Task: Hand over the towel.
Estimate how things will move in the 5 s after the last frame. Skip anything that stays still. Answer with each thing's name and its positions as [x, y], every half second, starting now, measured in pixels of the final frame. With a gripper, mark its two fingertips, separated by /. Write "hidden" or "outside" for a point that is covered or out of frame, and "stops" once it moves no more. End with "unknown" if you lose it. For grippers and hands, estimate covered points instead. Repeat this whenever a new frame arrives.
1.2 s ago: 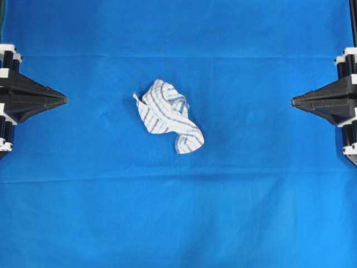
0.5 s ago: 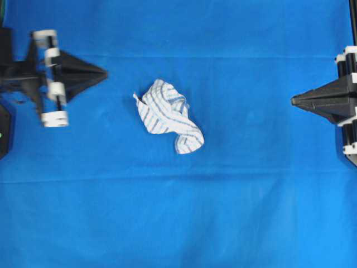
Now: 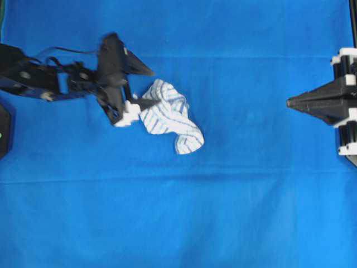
white towel with blue stripes: [169, 115] [171, 116] [175, 100] [178, 90] [179, 90] [181, 89] [176, 88] [171, 87] [168, 86] [175, 82] [196, 84]
robot's left gripper: [156, 68]/[164, 104] [160, 80]/[168, 110] [170, 83]/[171, 88] [174, 67]/[175, 73] [170, 67]/[171, 74] [170, 68]/[171, 74] [170, 71]/[171, 77] [171, 71]/[171, 78] [173, 62]/[176, 85] [147, 50]/[150, 100] [92, 41]/[93, 95]
robot's right gripper: [286, 117]/[284, 104] [283, 119]/[281, 106] [283, 119]/[282, 106] [283, 119]/[281, 106] [280, 119]/[278, 106] [227, 133]/[225, 84] [154, 127]/[156, 80] [150, 113]/[151, 95] [150, 112]/[151, 96] [164, 111]/[164, 94] [192, 109]/[193, 92]

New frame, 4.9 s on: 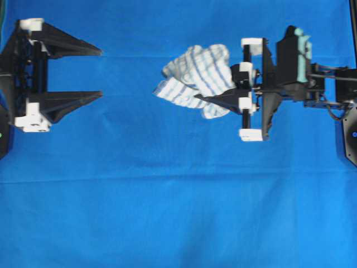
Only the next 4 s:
white towel with blue stripes: [199, 80] [189, 94] [180, 108] [174, 116] [171, 120] stops
robot's left gripper: [96, 42]/[96, 96] [98, 45]/[99, 99] [99, 46]/[100, 99] [100, 47]/[101, 99] [100, 47]/[101, 100] [101, 48]/[102, 100] [89, 50]/[89, 102] [34, 60]/[31, 111] [40, 78]/[38, 123]
robot's right gripper: [189, 110]/[189, 93] [185, 119]/[185, 104] [175, 138]/[175, 126] [175, 146]/[176, 120] [178, 137]/[179, 97] [216, 120]/[216, 71] [232, 120]/[231, 71] [293, 124]/[291, 76] [301, 136]/[299, 94]

